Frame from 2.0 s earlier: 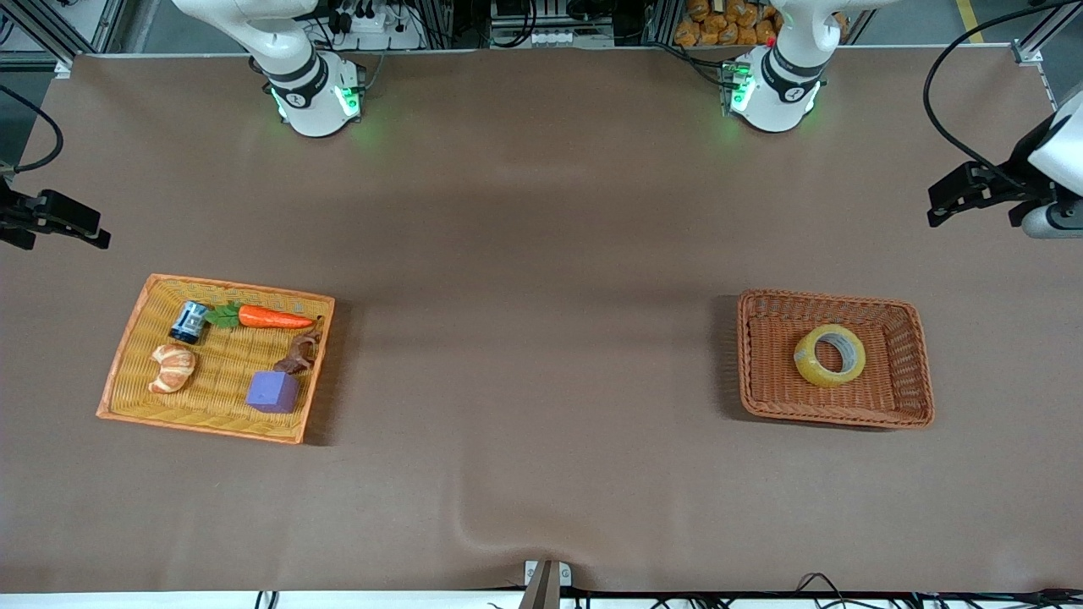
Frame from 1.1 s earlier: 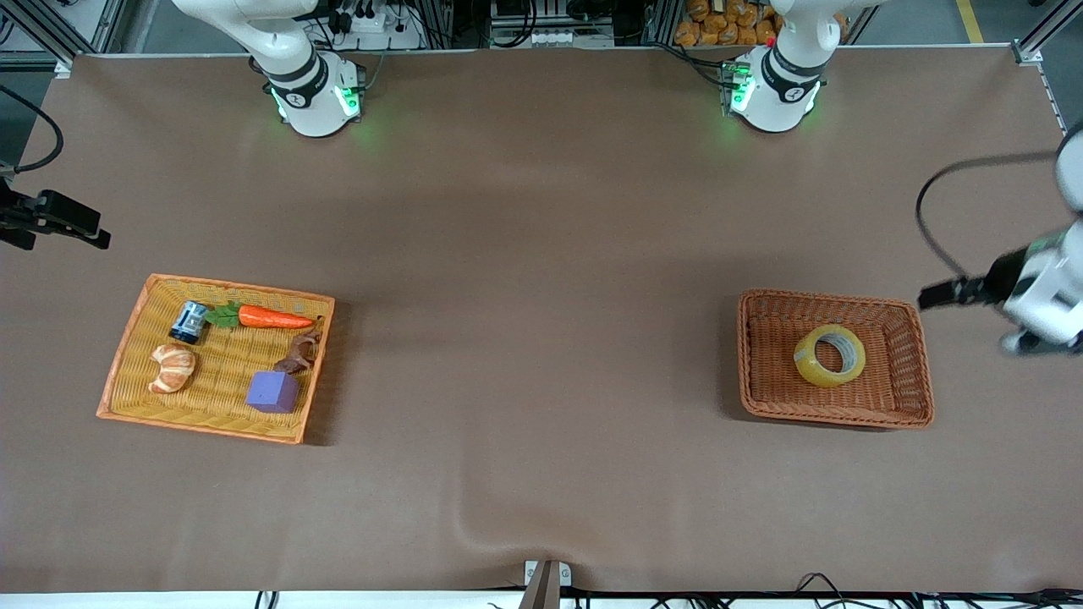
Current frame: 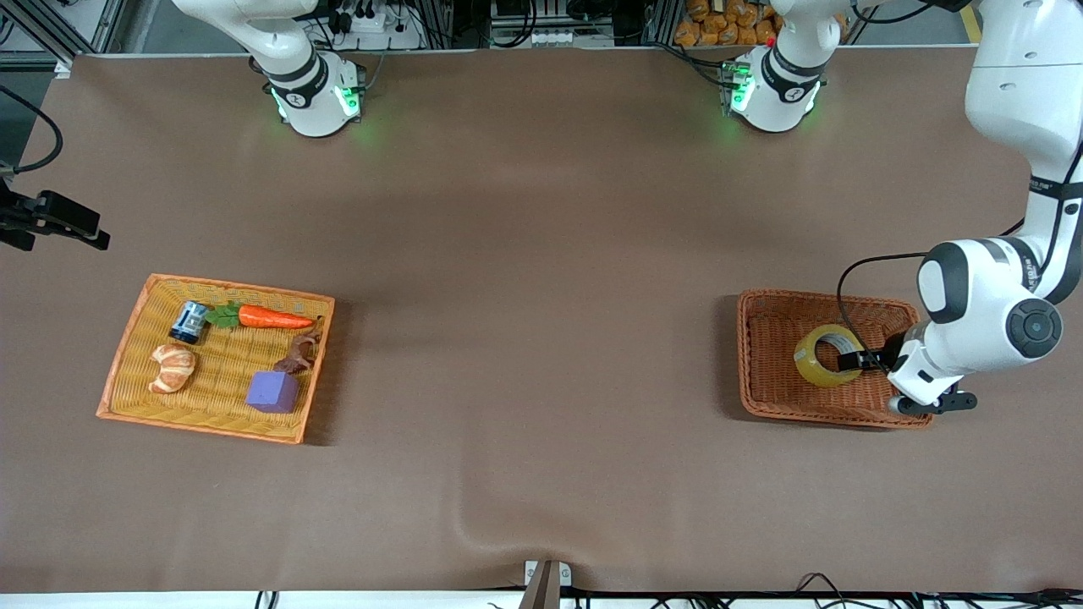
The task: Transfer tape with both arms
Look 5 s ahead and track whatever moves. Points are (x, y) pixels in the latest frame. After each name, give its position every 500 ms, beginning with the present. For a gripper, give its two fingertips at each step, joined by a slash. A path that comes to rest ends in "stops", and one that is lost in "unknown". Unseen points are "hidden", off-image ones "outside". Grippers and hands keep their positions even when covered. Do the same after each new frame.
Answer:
yellow tape roll: (829, 355) (828, 355) (748, 338) (667, 321) (586, 305) (517, 311) (467, 316) (467, 316) (467, 316) (467, 316) hidden
robot's left gripper: (842, 366)/(885, 362) (842, 365)/(862, 363) (856, 373)/(867, 372) (782, 353)/(793, 352) (602, 295)/(613, 291) (496, 298)/(505, 295) (474, 311)/(501, 300) (615, 373)/(663, 345) (789, 382)/(847, 365) (888, 302)/(955, 297) (895, 240)/(967, 239)
robot's right gripper: (34, 244)/(104, 243) (35, 244)/(104, 243) (35, 244)/(104, 243) (35, 245)/(105, 243) (35, 245)/(105, 244) (35, 245)/(105, 244) (34, 245)/(104, 244) (55, 255)/(124, 252) (238, 297)/(297, 286) (399, 322)/(450, 321) (475, 326)/(517, 329)

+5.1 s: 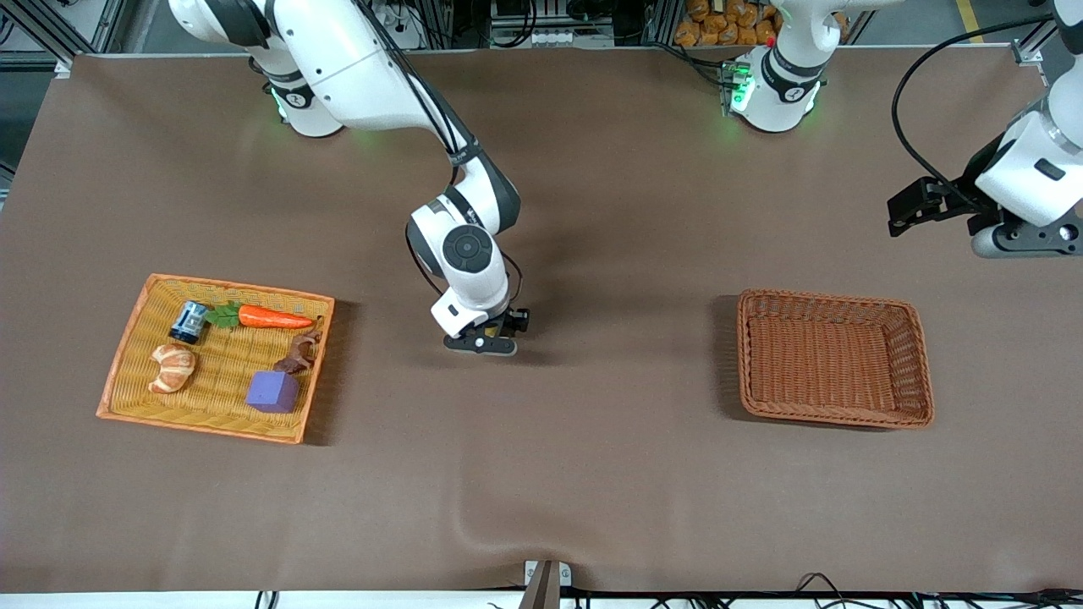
yellow tape roll: hidden hidden (420, 345) (265, 366) (218, 361) stops
robot's left gripper: (895, 232)/(967, 230) (901, 237)/(972, 234) (901, 239)/(973, 236) (910, 241)/(981, 236) (907, 247)/(977, 243) (898, 251)/(968, 248) (896, 251)/(965, 249) (900, 254)/(969, 251) (907, 223)/(978, 219) (914, 199)/(985, 195) (917, 197)/(987, 191)
robot's right gripper: (480, 330)/(512, 332) (490, 339)/(500, 340) (436, 344)/(448, 344) (258, 362)/(270, 358) (240, 360)/(251, 356) (231, 360)/(241, 356) (199, 361)/(235, 345) (128, 326)/(188, 304) (53, 259)/(121, 242) (48, 230)/(117, 217) (43, 225)/(111, 219)

